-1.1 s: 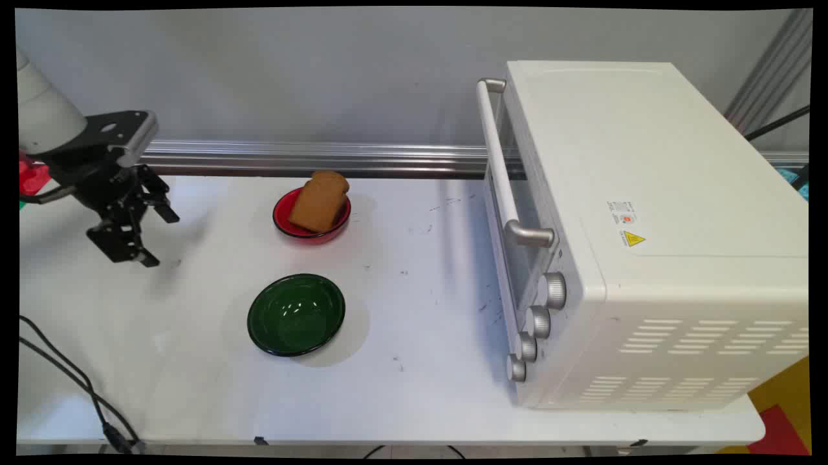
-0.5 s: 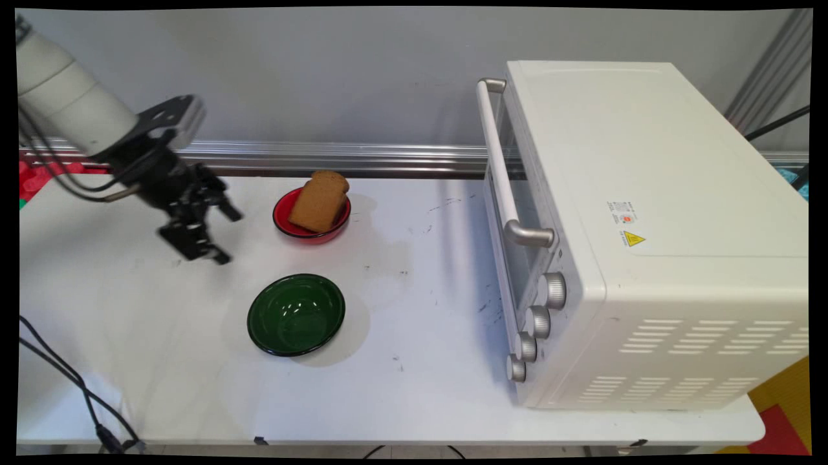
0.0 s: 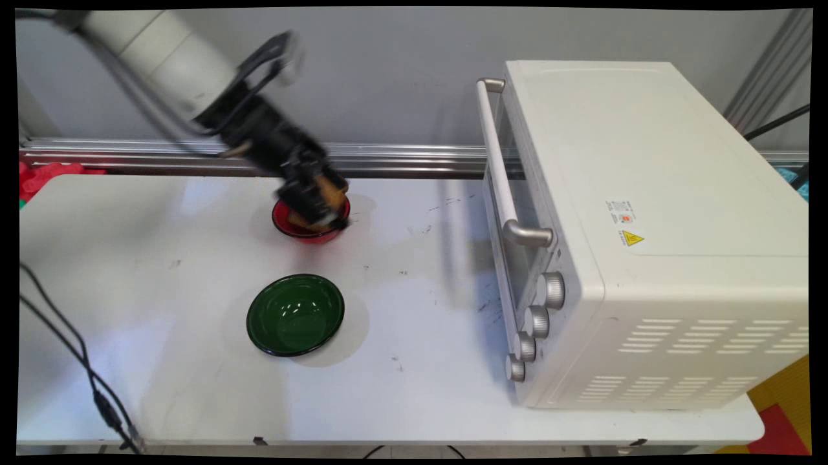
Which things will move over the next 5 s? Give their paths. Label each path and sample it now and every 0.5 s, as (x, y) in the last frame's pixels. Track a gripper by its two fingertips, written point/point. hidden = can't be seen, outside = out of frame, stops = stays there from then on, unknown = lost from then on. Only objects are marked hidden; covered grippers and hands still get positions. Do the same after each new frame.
oven door with handle: (514, 204) (514, 204) (514, 204) (514, 204) (514, 204) (514, 204) (511, 204) (494, 207) (469, 215) (448, 226) (436, 232)
black robot gripper: (342, 226)/(345, 187) (433, 185)/(426, 145) (479, 161)/(470, 122) (499, 152)/(491, 117) (508, 151)/(501, 124) (515, 151)/(508, 135) (512, 160)/(508, 149) (486, 171)/(484, 161) (445, 189)/(444, 178) (408, 204)/(408, 194) (386, 213)/(386, 203)

